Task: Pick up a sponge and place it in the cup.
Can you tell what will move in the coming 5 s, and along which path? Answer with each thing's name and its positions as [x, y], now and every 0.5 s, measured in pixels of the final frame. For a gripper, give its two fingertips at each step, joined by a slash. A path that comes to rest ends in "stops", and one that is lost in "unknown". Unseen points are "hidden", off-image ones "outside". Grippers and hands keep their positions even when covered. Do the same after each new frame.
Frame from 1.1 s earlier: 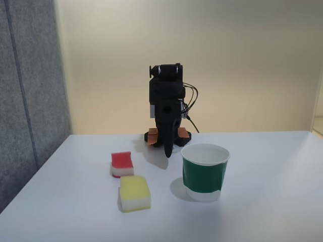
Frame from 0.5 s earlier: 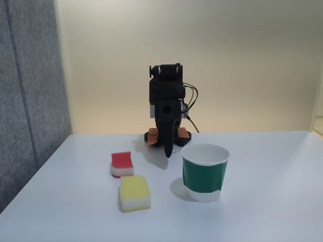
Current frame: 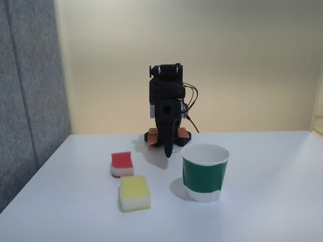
black robot gripper: [168, 154]/[168, 157] [170, 154]/[171, 157] [170, 154]/[170, 157] [168, 154]/[169, 157] [170, 154]/[171, 157] [169, 154]/[170, 156] [166, 150]/[166, 152] [159, 142]/[159, 144] [134, 139]/[134, 140] [129, 143]/[131, 144] [130, 141]/[135, 142]

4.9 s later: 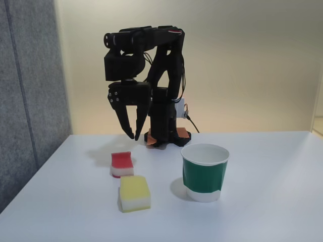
red and white sponge: [122, 164] [122, 164] [122, 164] [124, 164] [134, 159] [152, 140] [172, 122] [195, 113] [215, 116] [219, 134] [211, 152]
black robot gripper: [132, 138]/[136, 140] [120, 152]/[130, 152] [107, 160]/[134, 157] [110, 163]/[137, 160] [127, 157]/[139, 157] [147, 139]/[154, 140] [171, 123]/[173, 124] [191, 115]/[195, 116] [211, 117]/[215, 117] [212, 132]/[220, 127] [200, 139]/[214, 123]

